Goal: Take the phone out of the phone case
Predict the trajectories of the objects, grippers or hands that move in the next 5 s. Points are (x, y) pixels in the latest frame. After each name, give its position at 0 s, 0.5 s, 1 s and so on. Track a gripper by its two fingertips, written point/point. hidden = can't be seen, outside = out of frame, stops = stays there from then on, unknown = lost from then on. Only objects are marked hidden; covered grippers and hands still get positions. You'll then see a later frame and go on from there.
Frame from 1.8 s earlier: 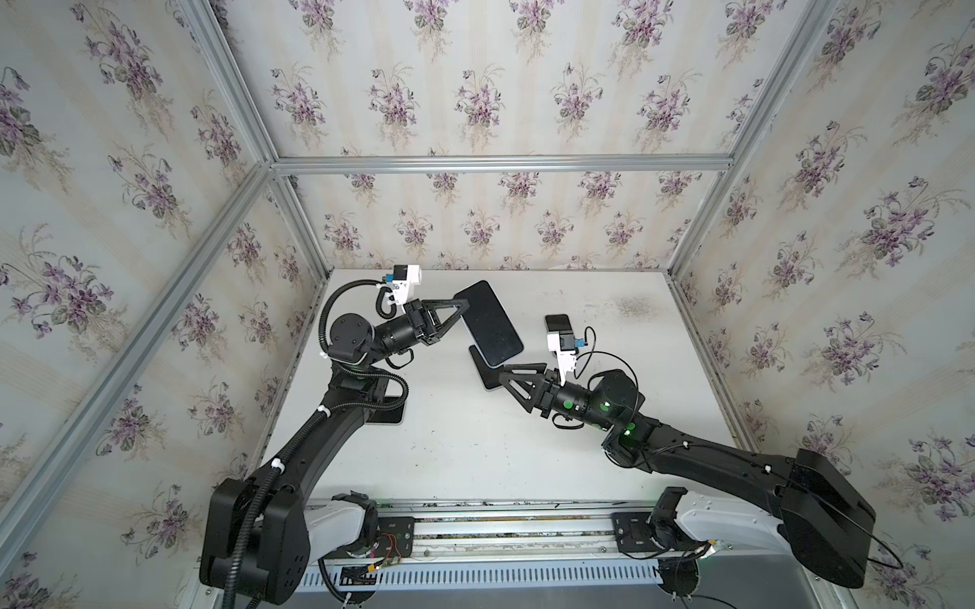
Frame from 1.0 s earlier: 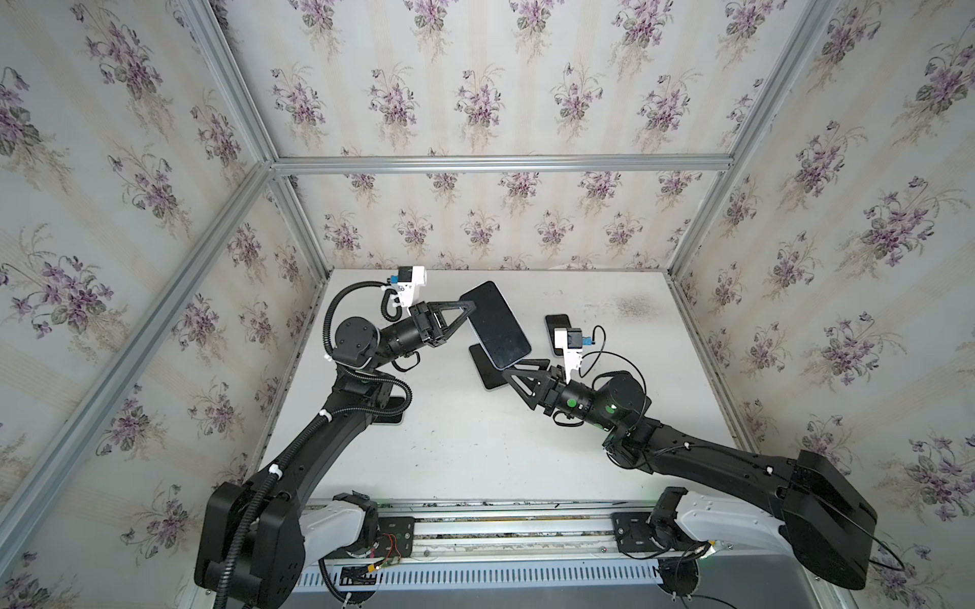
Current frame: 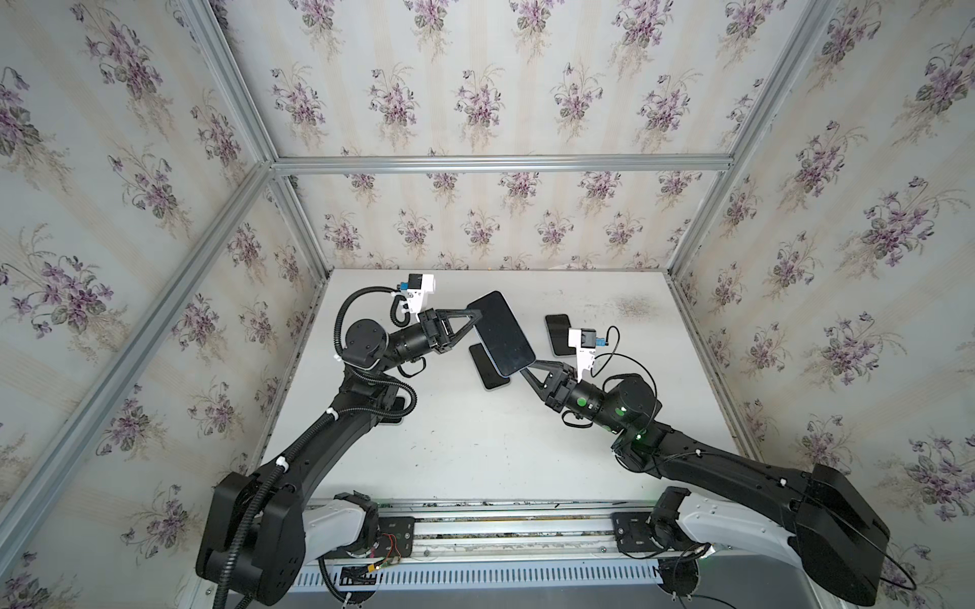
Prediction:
black phone: (501, 333) (510, 349) (524, 365) (536, 379) (541, 387) (545, 393) (545, 397) (545, 399) hidden hidden hidden
light blue phone case: (501, 335) (510, 350) (524, 367) (537, 382) (543, 390) (546, 394) (548, 396) (551, 396) (551, 396) stops
robot's left gripper: (481, 315)/(481, 314) (493, 331)/(494, 329) (505, 354)/(509, 344) (502, 359)/(517, 351) (519, 373)/(543, 383) (531, 397)/(551, 422) (534, 396)/(553, 419) (537, 392)/(554, 414) (540, 394)/(549, 406) (542, 399)/(545, 403) (510, 399)/(513, 402)
robot's right gripper: (518, 363)/(519, 362) (527, 375)/(528, 375) (538, 391)/(539, 392) (545, 402)/(546, 403) (550, 408)/(551, 409) (554, 410)/(555, 412) (554, 412)/(556, 413) (556, 413)/(557, 415) (556, 414)/(558, 415) (559, 416)/(560, 417) (566, 424)/(567, 426)

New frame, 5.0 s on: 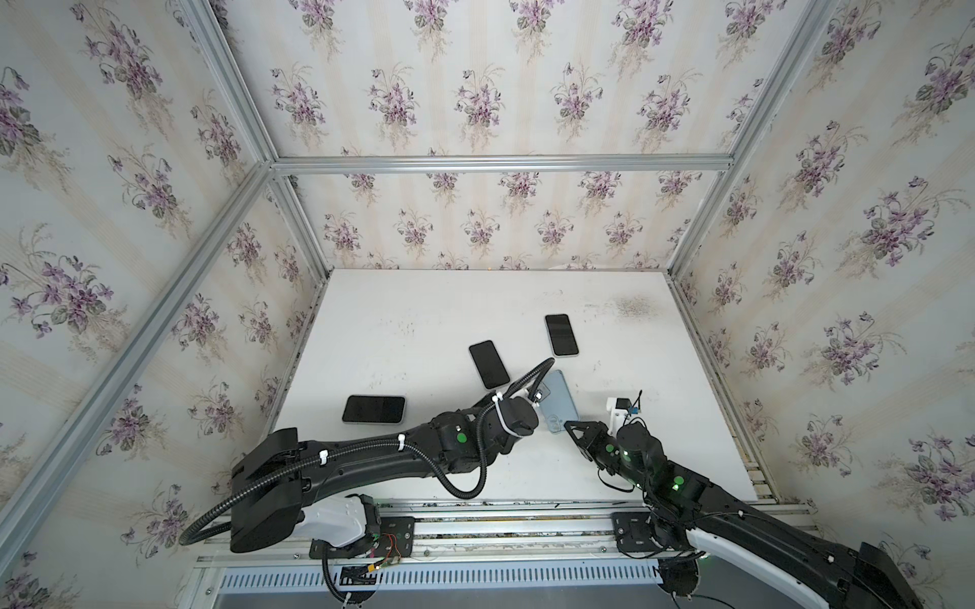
light blue phone case: (558, 400) (555, 409) (552, 416) (551, 419) (551, 420) (551, 420) (550, 421) (546, 422) (537, 423) stops
robot's left gripper: (510, 399)/(513, 402) (497, 423)/(499, 426) (505, 438)/(507, 442) (505, 440)/(511, 458) (495, 432)/(514, 465) (473, 428)/(509, 458) (454, 433)/(492, 457) (450, 433)/(488, 457) (447, 434)/(486, 456) (445, 435)/(483, 457) (443, 415)/(484, 427)
robot's right gripper: (566, 424)/(567, 426) (566, 430)/(567, 432) (560, 439)/(562, 442) (562, 434)/(572, 451) (573, 432)/(595, 449) (559, 419)/(582, 420) (556, 420)/(568, 418) (558, 422)/(564, 422) (547, 426)/(552, 426) (542, 432)/(550, 433) (547, 420)/(580, 417)

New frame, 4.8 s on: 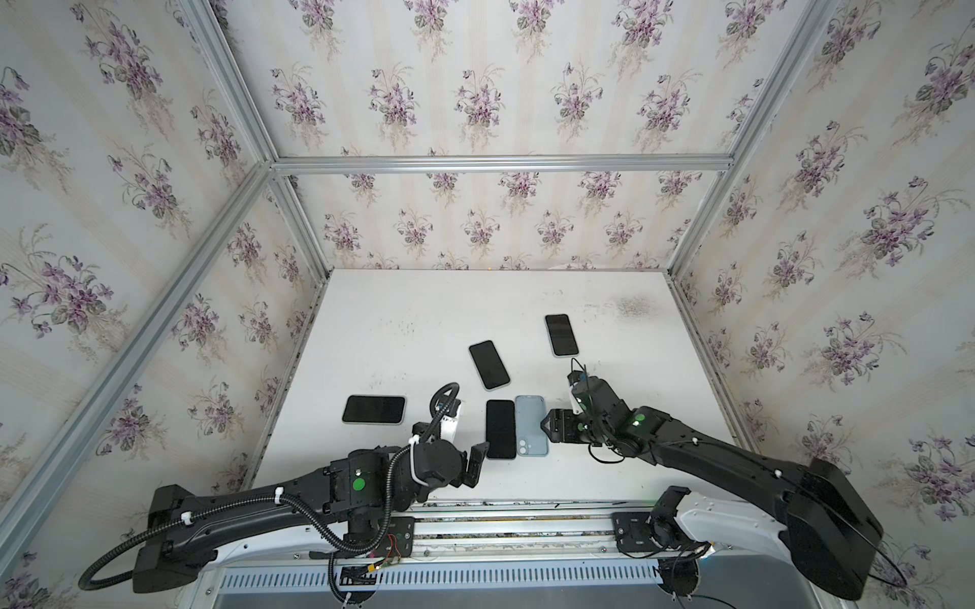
robot's left gripper: (447, 427)/(487, 446) (446, 396)/(485, 400) (464, 377)/(500, 375) (468, 367)/(504, 363) (461, 363)/(496, 356) (449, 364)/(483, 356) (444, 368)/(478, 360) (440, 371)/(474, 361) (448, 371)/(479, 359) (460, 373)/(486, 359) (470, 368)/(487, 358)
robot's right gripper: (542, 425)/(566, 426) (560, 421)/(593, 413) (556, 439)/(587, 428) (545, 439)/(575, 428) (502, 408)/(531, 393) (482, 392)/(511, 376) (481, 387)/(509, 371) (483, 379)/(505, 368) (492, 386)/(514, 374) stops

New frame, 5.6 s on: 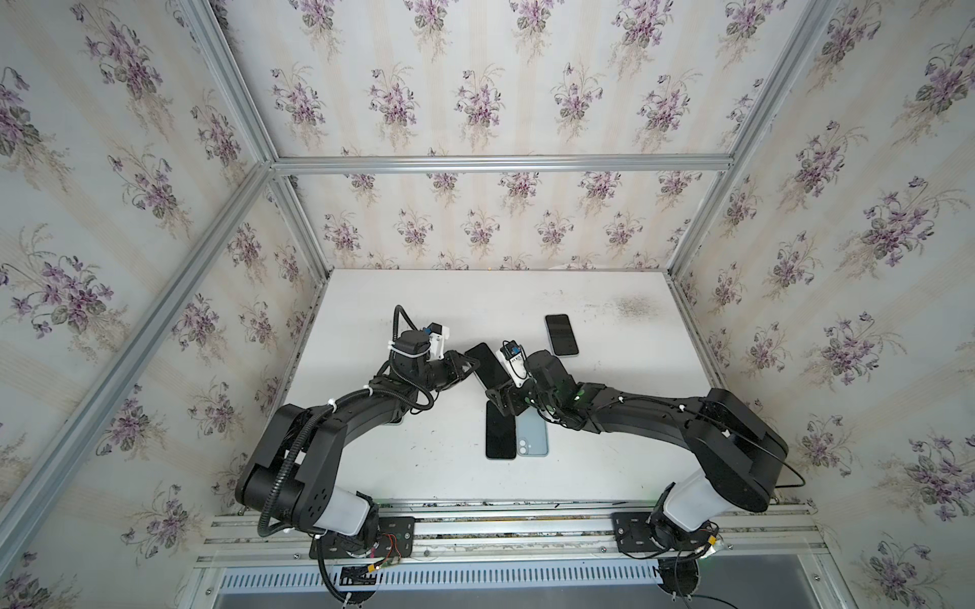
black phone with pale rim: (487, 365) (491, 364) (481, 332) (485, 332) (488, 332) (491, 333) (488, 333) (486, 332) (490, 333) (495, 338) (500, 343)
robot's left gripper: (475, 367)/(479, 364) (479, 364)/(481, 363) (465, 328)/(467, 327) (466, 325)/(466, 324) (468, 326)/(468, 325) (470, 333)/(469, 331) (468, 333)/(468, 332) (468, 332)/(467, 331) (468, 333)/(468, 331) (478, 336)/(478, 334) (482, 337)/(482, 335)
robot's right gripper: (487, 392)/(508, 377) (490, 394)/(512, 378) (516, 395)/(537, 379) (512, 385)/(514, 375) (512, 377)/(512, 370) (509, 369)/(509, 365) (508, 367)/(508, 364) (505, 367)/(505, 365) (505, 371)/(505, 370) (505, 382)/(505, 379) (509, 383)/(511, 378)

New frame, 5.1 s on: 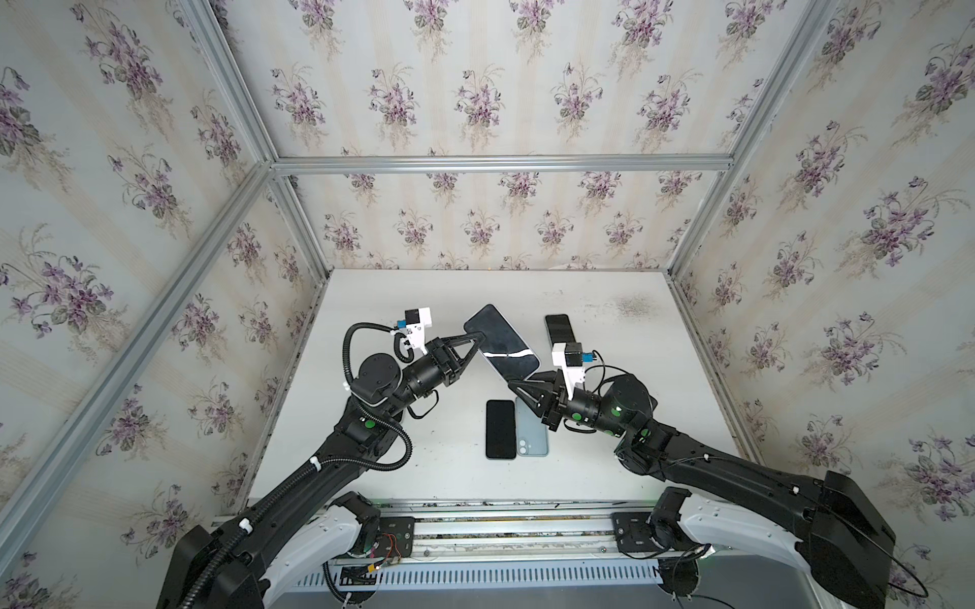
black phone with pale rim: (501, 344) (500, 344) (502, 344) (503, 343) (503, 352) (506, 353) (508, 352) (510, 350) (512, 346) (509, 359) (507, 377)
robot's left gripper: (482, 338)/(483, 336) (482, 339)/(483, 337) (483, 340)/(484, 338) (484, 338)/(484, 336) (485, 343)/(486, 342) (487, 344)/(488, 343) (489, 344)/(490, 343) (492, 343)/(493, 342) (492, 340)/(493, 338) (498, 341)/(500, 344) (496, 364)/(497, 369)
robot's right gripper: (510, 383)/(512, 379) (509, 386)/(512, 378) (513, 385)/(520, 376) (530, 392)/(550, 365) (535, 409)/(546, 382) (524, 400)/(531, 376) (522, 396)/(530, 374) (517, 392)/(526, 375) (532, 402)/(549, 377) (545, 399)/(563, 372) (536, 412)/(540, 387)

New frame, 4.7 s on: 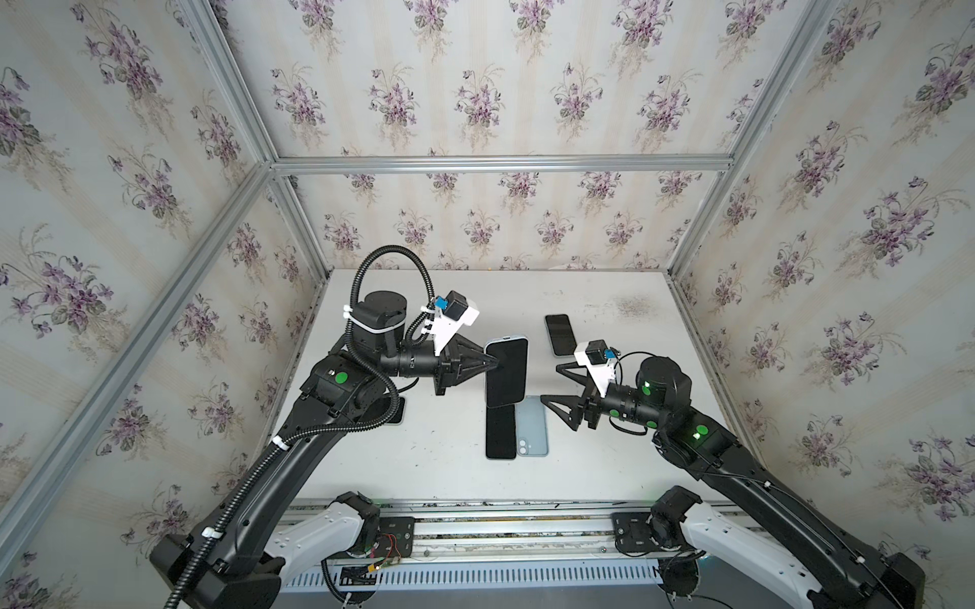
black phone with pale rim: (506, 371) (507, 379) (507, 382) (507, 384) (506, 385) (509, 387) (512, 387) (514, 386) (506, 373) (500, 357) (497, 349)
robot's left gripper: (495, 357)/(497, 361) (496, 366)/(497, 370) (496, 369)/(497, 374) (496, 371)/(496, 376) (496, 372)/(496, 377) (500, 374)/(500, 378) (515, 372)/(514, 376) (518, 370)/(518, 374) (511, 365)/(512, 369) (489, 333)/(490, 332) (484, 328)/(484, 326)
robot's right gripper: (542, 397)/(557, 369) (534, 419)/(535, 395) (526, 423)/(524, 403) (524, 417)/(523, 404) (523, 412)/(523, 409) (522, 416)/(522, 412) (514, 417)/(513, 413) (515, 405)/(515, 402) (530, 394)/(539, 372) (543, 384)/(554, 367) (532, 399)/(534, 386)

